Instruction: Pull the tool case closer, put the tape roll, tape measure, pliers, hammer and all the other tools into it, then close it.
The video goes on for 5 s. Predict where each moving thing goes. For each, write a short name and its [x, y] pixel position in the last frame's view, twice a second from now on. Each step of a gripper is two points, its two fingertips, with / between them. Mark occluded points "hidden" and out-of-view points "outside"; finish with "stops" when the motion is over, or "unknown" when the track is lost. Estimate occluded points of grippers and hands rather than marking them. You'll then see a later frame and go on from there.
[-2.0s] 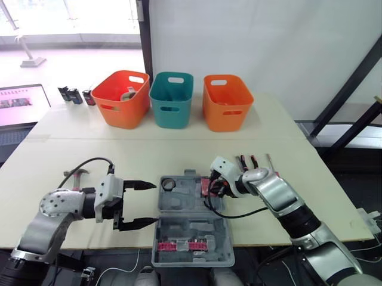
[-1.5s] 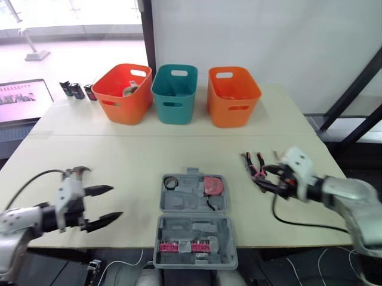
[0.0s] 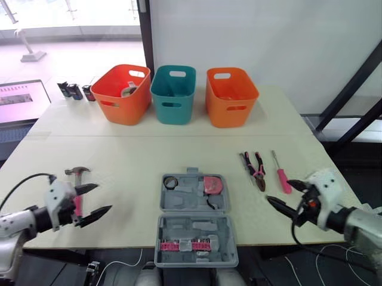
pink and black pliers: [256, 172] [256, 171] [254, 171] [254, 170] [254, 170] [258, 162] [230, 172] [194, 187] [182, 194] [179, 196] [179, 197]
thin clear tester screwdriver: [247, 168] [246, 168] [245, 167] [243, 166] [242, 166] [242, 166] [241, 165] [240, 164] hidden [239, 163] [239, 163]
pink-handled hammer: [78, 193] [77, 193] [76, 193] [76, 194] [76, 194] [76, 194] [73, 194] [70, 195] stops
left gripper: [98, 185]/[112, 206] [136, 185]/[146, 211] [156, 185]/[164, 214] [160, 186]/[167, 215] [160, 186]/[168, 215] [159, 184]/[168, 213] [146, 189]/[153, 219] [129, 197]/[135, 227] [128, 199]/[134, 229] [129, 195]/[136, 226] [129, 193]/[137, 224]
right gripper: [286, 181]/[266, 197] [263, 175]/[247, 186] [260, 175]/[246, 180] [263, 177]/[251, 179] [260, 177]/[253, 178] [263, 168]/[258, 170] [237, 174]/[234, 177] [203, 184]/[203, 188] [193, 191]/[193, 195] [190, 193]/[190, 197] [186, 194]/[186, 198]

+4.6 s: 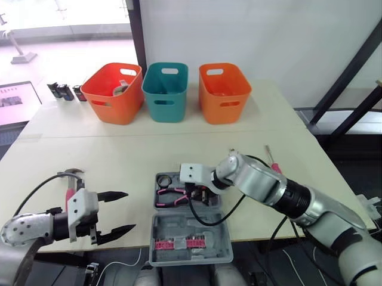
grey tool case: [189, 219] [189, 219] [189, 219] [189, 219] [190, 220] [193, 223] [193, 222] [192, 218] [191, 211] [192, 192] [190, 191]
pink and black pliers: [178, 197] [179, 197] [179, 197] [179, 198] [180, 199] [185, 202] [187, 201] [186, 198] [186, 191] [185, 176] [184, 175]
thin clear tester screwdriver: [239, 163] [239, 163] [239, 163] [239, 163] [240, 165] [242, 171] [245, 168] [244, 168] stops
pink-handled hammer: [70, 195] [70, 195] [71, 195] [71, 195] [73, 196] [79, 197] [78, 195] stops
pink tape measure: hidden hidden hidden [207, 182] [208, 184] [210, 188] [211, 187] [210, 184] [210, 178] [207, 163] [206, 163]
black tape roll: [164, 181] [164, 181] [164, 181] [164, 181] [165, 182] [169, 186] [169, 184] [169, 181] [169, 176] [169, 163] [168, 162]
left gripper: [129, 194]/[136, 225] [130, 193]/[137, 223] [130, 192]/[137, 222] [131, 191]/[138, 220] [131, 191]/[138, 220] [131, 191]/[139, 220] [136, 195]/[143, 217] [151, 201]/[153, 212] [163, 202]/[162, 204] [165, 186]/[163, 188] [161, 186]/[160, 188]
right gripper: [190, 194]/[190, 198] [185, 194]/[185, 198] [180, 194]/[180, 198] [175, 195]/[175, 198] [178, 198]/[178, 201] [181, 199]/[181, 202] [194, 185]/[193, 188] [209, 196]/[209, 199] [220, 201]/[220, 204] [216, 182]/[216, 185] [214, 182]/[214, 185]

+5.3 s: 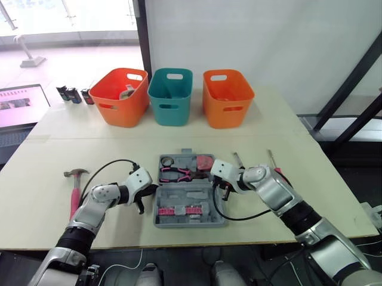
grey tool case: [189, 191] [185, 190] [182, 190] stops
pink and black pliers: [183, 175] [178, 174] stops
thin clear tester screwdriver: [241, 167] [238, 166] [238, 166] [239, 166] [240, 166] [241, 166] [241, 166] [241, 166] [242, 166] [243, 166] [230, 168]
pink tape measure: [205, 163] [199, 161] [197, 161] [197, 164] stops
black tape roll: [167, 161] [162, 162] stops
left gripper: [159, 186]/[158, 188] [155, 185]/[154, 188] [150, 184]/[149, 187] [149, 188]/[147, 189] [128, 187]/[127, 189] [106, 187]/[107, 189] [80, 191]/[88, 197] [52, 197]/[69, 209] [90, 191]/[106, 209] [131, 181]/[143, 205] [134, 181]/[144, 208]
right gripper: [213, 181]/[213, 184] [207, 179]/[207, 181] [204, 178]/[204, 181] [207, 180]/[207, 183] [224, 174]/[224, 177] [241, 167]/[241, 171] [264, 167]/[258, 175] [291, 172]/[276, 187] [270, 170]/[256, 179] [247, 167]/[235, 171] [233, 169]/[224, 171]

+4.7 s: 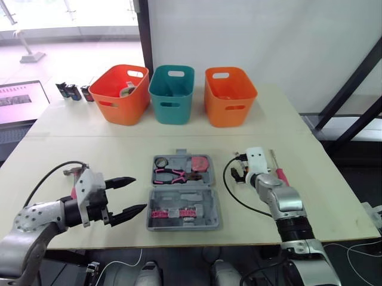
thin clear tester screwdriver: [243, 166] [222, 169] [201, 171] [178, 179] [168, 188] [168, 191] [169, 194] stops
left gripper: [136, 179]/[147, 204] [133, 182]/[141, 210] [129, 185]/[134, 215] [119, 189]/[122, 219] [113, 192]/[116, 222] [114, 191]/[118, 221] [115, 189]/[118, 219] [115, 188]/[119, 217] [122, 182]/[127, 211] [128, 179]/[134, 208] [128, 180]/[134, 209]
right gripper: [246, 167]/[233, 170] [225, 169]/[217, 172] [204, 171]/[201, 174] [180, 178]/[180, 181] [169, 186]/[169, 190] [169, 189]/[169, 193] [171, 192]/[171, 195] [171, 192]/[171, 195] [168, 192]/[168, 196] [166, 191]/[166, 197] [166, 190]/[166, 197]

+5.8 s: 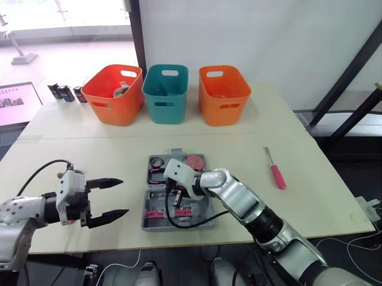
left gripper: [124, 181]/[130, 210] [118, 184]/[124, 212] [117, 186]/[121, 215] [117, 185]/[123, 213] [120, 184]/[125, 213] [96, 195]/[104, 220] [64, 203]/[79, 223] [31, 210]/[53, 224] [38, 204]/[59, 214] [55, 195]/[74, 201] [70, 186]/[84, 189]
right gripper: [165, 188]/[165, 191] [167, 194]/[167, 197] [161, 189]/[161, 192] [167, 192]/[167, 195] [169, 194]/[169, 197] [212, 182]/[211, 185] [242, 177]/[237, 188] [267, 175]/[256, 195] [250, 171]/[239, 195] [221, 166]/[212, 194] [200, 162]/[193, 192]

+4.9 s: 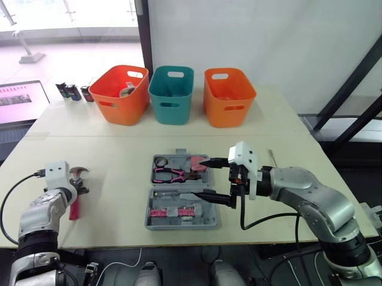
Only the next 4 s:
pink-handled hammer: [75, 193] [72, 181] [123, 184] [171, 196] [181, 200] [183, 199] stops
left gripper: [69, 188]/[85, 191] [72, 175]/[80, 178] [133, 180]/[136, 183] [184, 194]/[185, 198] [193, 198]/[194, 203] [192, 194]/[193, 200] [187, 187]/[188, 196] [183, 182]/[185, 193] [185, 191]/[185, 196]
right gripper: [199, 163]/[191, 192] [207, 161]/[199, 190] [221, 165]/[213, 191] [228, 170]/[218, 195] [229, 172]/[217, 197] [230, 172]/[217, 197] stops

